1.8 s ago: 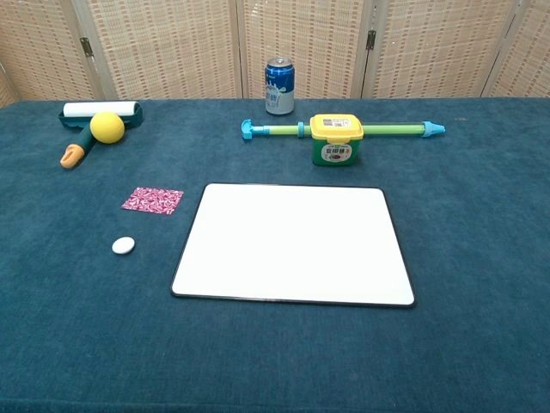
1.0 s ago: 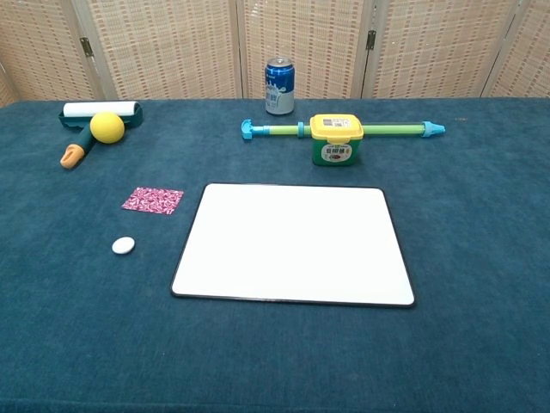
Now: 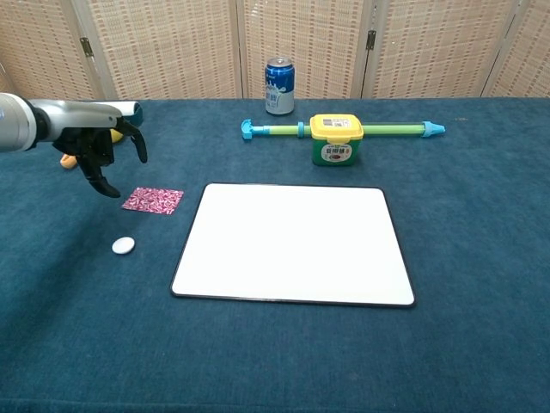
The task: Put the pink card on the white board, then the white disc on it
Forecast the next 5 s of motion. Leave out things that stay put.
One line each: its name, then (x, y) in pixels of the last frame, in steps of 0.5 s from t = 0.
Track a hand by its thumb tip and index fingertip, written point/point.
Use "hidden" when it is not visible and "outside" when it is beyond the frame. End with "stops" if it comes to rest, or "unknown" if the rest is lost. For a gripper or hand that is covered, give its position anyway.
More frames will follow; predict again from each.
pink patterned card: (153, 200) (153, 200) (153, 200) (153, 200) (153, 200) (154, 201) (161, 195) (191, 191) (244, 211) (272, 230) (272, 232)
robot hand: (118, 195)/(144, 161) (136, 203)/(158, 171) (138, 210)/(158, 181) (137, 212)/(155, 184) (137, 213)/(153, 187) (139, 213)/(152, 187) (142, 206)/(157, 180) (171, 203)/(186, 174) (225, 225)/(239, 193) (254, 238)/(268, 200) (175, 245)/(194, 202)

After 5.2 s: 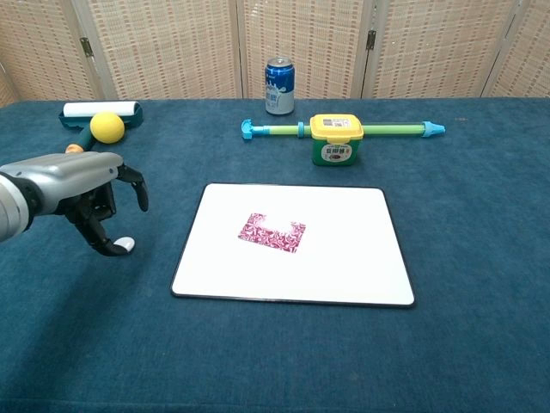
white disc: (123, 245) (123, 245) (123, 245) (123, 245) (123, 245) (124, 244) (131, 235) (177, 213) (248, 214) (279, 219) (276, 223)
robot hand: (125, 252)/(144, 209) (120, 256)/(137, 225) (121, 251)/(134, 225) (125, 252)/(137, 229) (125, 255)/(136, 233) (128, 255)/(136, 236) (134, 245)/(141, 226) (180, 222)/(187, 204) (252, 223)/(259, 205) (282, 229)/(289, 212) (278, 230)/(286, 212)

